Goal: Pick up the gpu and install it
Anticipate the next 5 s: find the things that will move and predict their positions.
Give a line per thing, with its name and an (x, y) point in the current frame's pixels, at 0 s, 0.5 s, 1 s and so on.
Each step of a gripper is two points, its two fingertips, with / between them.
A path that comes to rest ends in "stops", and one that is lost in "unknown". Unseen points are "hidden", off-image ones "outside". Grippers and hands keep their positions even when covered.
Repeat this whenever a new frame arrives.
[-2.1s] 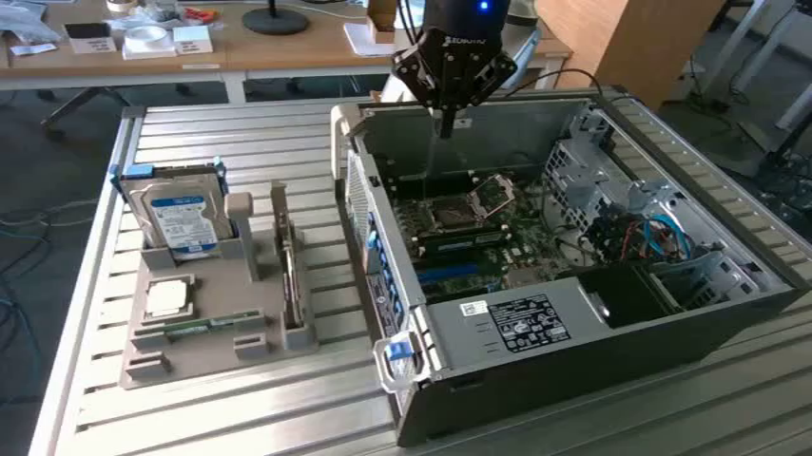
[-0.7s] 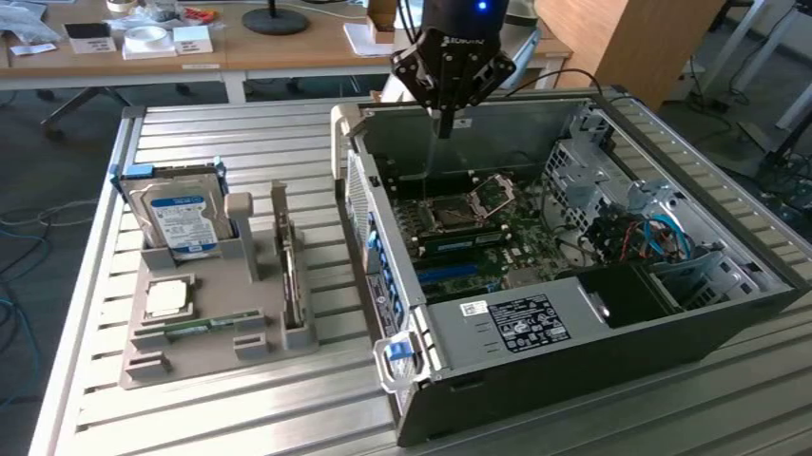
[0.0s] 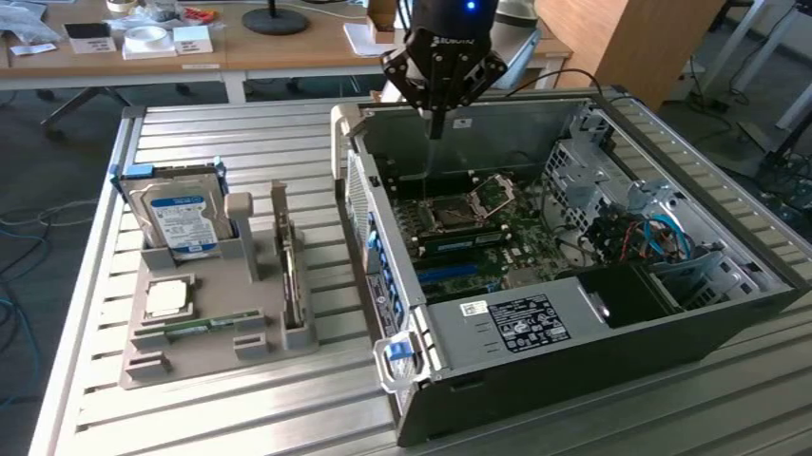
gripper: (429, 136)/(429, 136) (424, 136)/(423, 136) (420, 137)/(420, 137) (418, 137)/(418, 137) (416, 137)/(416, 137) (415, 137)/(415, 137) (413, 137)/(413, 137) (408, 138)/(408, 138) (404, 138)/(403, 138) (399, 139)/(398, 139) (393, 139)/(393, 139)

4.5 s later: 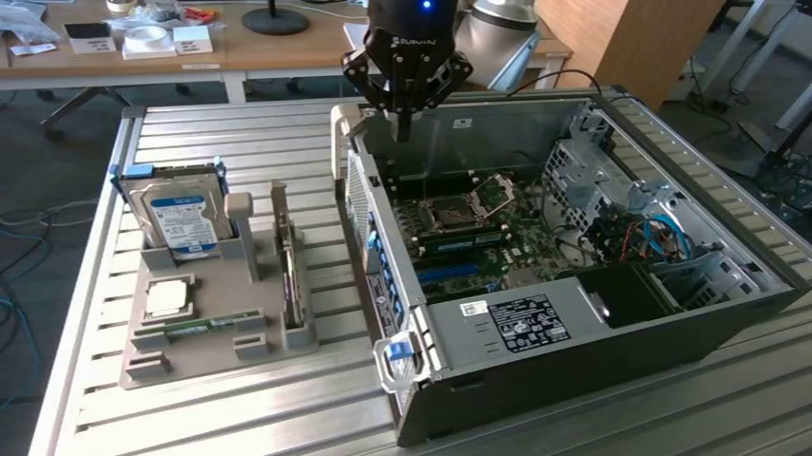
gripper: (399, 139)/(398, 139) (393, 139)/(393, 139) (387, 140)/(387, 140) (381, 141)/(381, 141) (376, 141)/(375, 141) (370, 142)/(370, 142) (364, 142)/(364, 142) (358, 143)/(358, 143) (352, 143)/(352, 143) (347, 144)/(346, 144) (342, 144)/(341, 144)

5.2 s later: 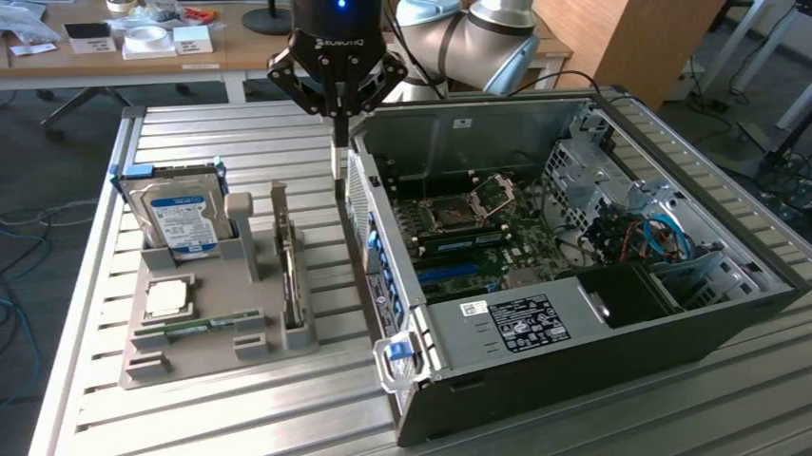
gripper: (340, 145)/(339, 145) (336, 145)/(335, 145) (336, 145)/(335, 145) (332, 145)/(332, 145) (326, 146)/(326, 146) (326, 146)/(326, 146) (326, 146)/(326, 146) (325, 146)/(325, 146) (318, 147)/(317, 147) (307, 148)/(307, 148) (304, 148)/(304, 148)

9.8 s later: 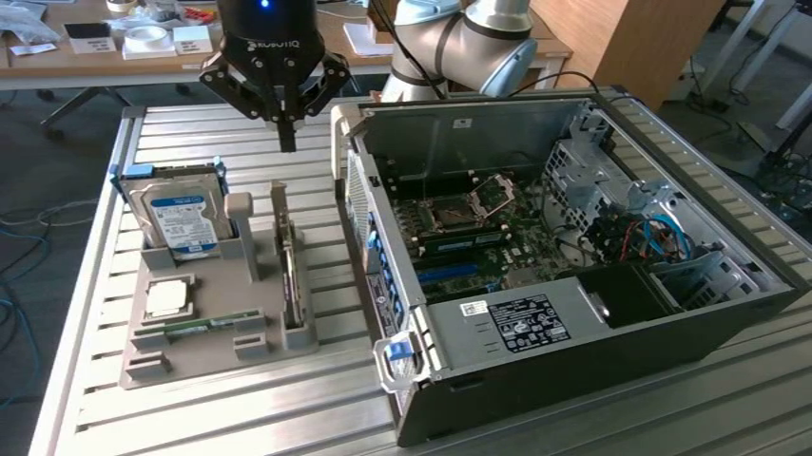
gripper: (289, 150)/(288, 150) (289, 150)/(288, 150) (285, 151)/(285, 151) (282, 152)/(281, 152) (277, 155)/(276, 155) (271, 158)/(271, 158) (268, 161)/(267, 161) (264, 165)/(264, 165) (261, 169)/(260, 169) (259, 177)/(259, 177) (259, 182)/(258, 182)

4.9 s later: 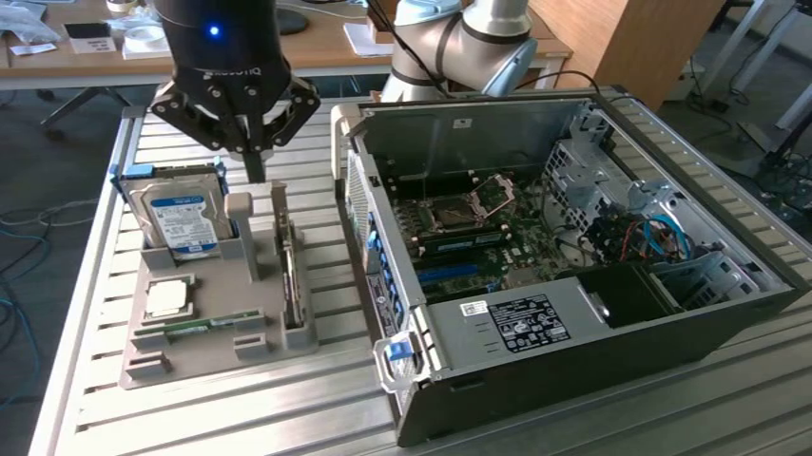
gripper: (259, 182)/(258, 182) (259, 182)/(258, 182) (259, 182)/(258, 182) (259, 182)/(258, 182) (269, 181)/(248, 183) (275, 180)/(241, 183) (279, 180)/(238, 183) (279, 184)/(239, 187) (280, 190)/(240, 193) (281, 196)/(242, 199) (282, 200)/(243, 204)

